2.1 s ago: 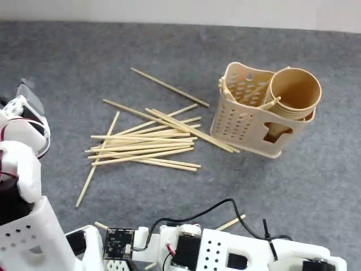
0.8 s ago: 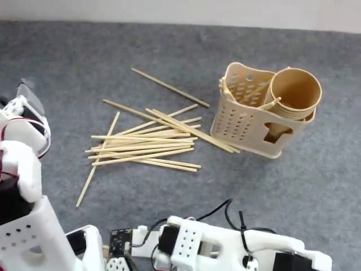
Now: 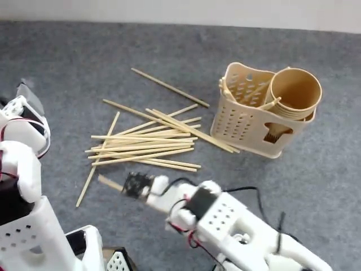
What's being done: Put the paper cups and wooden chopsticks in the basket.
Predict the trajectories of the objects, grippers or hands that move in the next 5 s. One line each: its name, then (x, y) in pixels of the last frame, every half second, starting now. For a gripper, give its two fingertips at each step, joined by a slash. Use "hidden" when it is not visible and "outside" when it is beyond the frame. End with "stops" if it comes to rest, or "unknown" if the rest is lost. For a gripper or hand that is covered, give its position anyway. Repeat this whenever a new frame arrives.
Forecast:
wooden chopstick: (151, 203) (161, 143) (206, 79) (252, 44) (265, 50) (265, 68) (265, 86) (265, 89) stops
wooden chopstick: hidden hidden (228, 76) (245, 67) (252, 69) (243, 84) (234, 98) (232, 100) stops
left gripper: (3, 99)/(24, 82) (11, 95)/(34, 80) (25, 93)/(49, 80) (33, 92)/(56, 81) (35, 93)/(57, 82) (37, 94)/(59, 83) (39, 94)/(61, 84) (49, 93)/(71, 85) (78, 99)/(99, 91) (107, 111)/(124, 112) (134, 124)/(148, 135)
right gripper: (174, 219)/(178, 213) (175, 166)/(182, 162) (200, 99)/(212, 98) (236, 57)/(251, 59) (240, 63)/(255, 66) (225, 87)/(241, 88) (211, 110)/(227, 111) (182, 159)/(201, 152) (173, 199)/(189, 188) (195, 204)/(209, 196) (224, 202)/(236, 198)

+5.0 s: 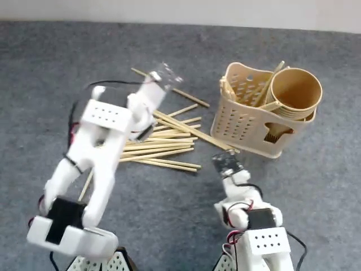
wooden chopstick: (144, 161) (144, 161) (144, 161) (141, 167) (135, 178) (132, 176) hidden (214, 25) (225, 28) (239, 31) (232, 95)
left gripper: (134, 124)/(148, 135) (150, 140)/(160, 157) (158, 152)/(165, 171) (156, 161)/(159, 176) (154, 169)/(156, 174) (155, 149)/(159, 153) (171, 100)/(177, 102) (207, 28)/(214, 29) (225, 14)/(233, 15) (240, 14)/(247, 15) (232, 30)/(257, 33)
right gripper: (224, 202)/(236, 198) (238, 203)/(251, 201) (240, 202)/(252, 200) (240, 202)/(252, 200) (240, 202)/(252, 200) (240, 202)/(252, 200) (239, 199)/(251, 198) (235, 189)/(247, 190) stops

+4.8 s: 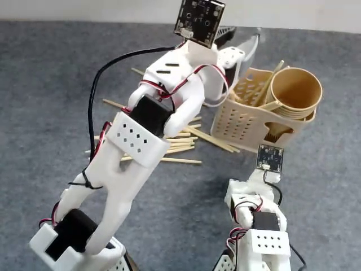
wooden chopstick: (149, 158) (149, 158) (149, 158) (149, 158) (149, 158) (149, 158) (149, 158) (143, 152) (134, 149) (132, 156) (135, 168)
wooden chopstick: (143, 155) (143, 155) (143, 155) (143, 155) (143, 155) (143, 155) (143, 155) (140, 149) (132, 147) (131, 153) (133, 166)
wooden chopstick: (139, 152) (139, 152) (139, 152) (139, 152) (139, 152) (139, 152) (139, 151) (137, 146) (131, 145) (131, 150) (132, 158)
wooden chopstick: (139, 147) (139, 147) (139, 147) (139, 147) (139, 147) (139, 147) (139, 147) (137, 143) (134, 141) stops
wooden chopstick: (142, 139) (142, 139) (142, 139) (142, 139) (142, 139) (142, 139) (141, 138) (139, 132) (137, 127) stops
wooden chopstick: (189, 130) (189, 130) (189, 130) (189, 130) (189, 130) (189, 130) (189, 128) (188, 124) stops
left gripper: (235, 28)/(259, 30) (227, 33)/(253, 38) (179, 61)/(205, 62) (140, 93)/(161, 102) (121, 121)/(137, 135) (116, 138)/(128, 157) (120, 145)/(132, 163) (123, 145)/(130, 157) (120, 147)/(125, 155) (118, 152)/(122, 160) (120, 160)/(126, 169)

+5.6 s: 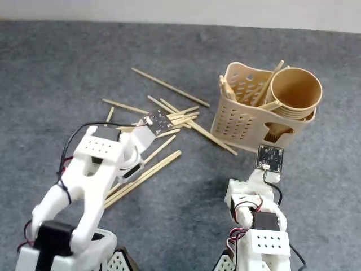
wooden chopstick: (135, 169) (132, 167) (130, 165) (129, 164) (129, 164) (129, 164) (129, 164) hidden (129, 164) stops
left gripper: (123, 169)/(129, 180) (121, 162)/(126, 169) (118, 154)/(123, 159) (129, 128)/(134, 132) (163, 83)/(169, 84) (203, 43)/(210, 42) (217, 50)/(226, 50) (182, 99)/(193, 104) (146, 142)/(158, 153) (142, 159)/(153, 173) (140, 164)/(149, 179)

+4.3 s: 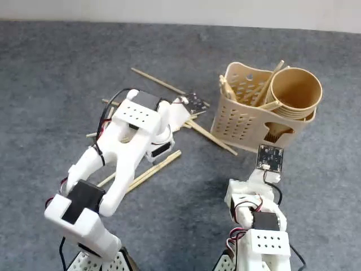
wooden chopstick: (136, 181) (136, 181) (133, 177) (126, 172) (126, 172) (126, 172) (126, 172) (126, 172) (126, 172) (126, 172) (130, 155)
wooden chopstick: (129, 164) (129, 164) (129, 164) (129, 164) (129, 164) (129, 164) (129, 164) (129, 164) (129, 164) (129, 164) (133, 148)
left gripper: (143, 155)/(156, 168) (140, 164)/(150, 182) (141, 164)/(147, 175) (139, 164)/(144, 170) (135, 161)/(140, 167) (135, 153)/(143, 160) (128, 157)/(138, 169) (117, 161)/(128, 178) (121, 151)/(134, 170) (125, 153)/(137, 171) (128, 144)/(137, 157)

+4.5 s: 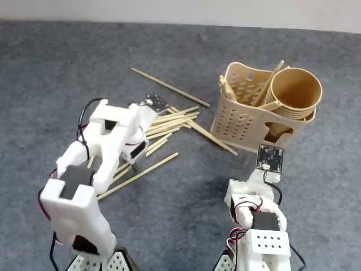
wooden chopstick: (126, 172) (130, 155) (135, 139) (146, 117) (201, 74) (252, 45) (275, 45) (280, 52) hidden (265, 90) (265, 90)
wooden chopstick: (129, 164) (133, 148) (137, 133) (147, 113) (201, 69) (252, 41) (274, 41) (279, 47) hidden (266, 89) (266, 89)
left gripper: (125, 153)/(137, 171) (128, 144)/(137, 157) (130, 136)/(137, 143) (140, 119)/(146, 123) (202, 68)/(209, 71) (259, 33)/(270, 37) (278, 35)/(288, 40) (274, 47)/(286, 56) (249, 51)/(269, 69) (209, 72)/(229, 92) (170, 113)/(186, 132)

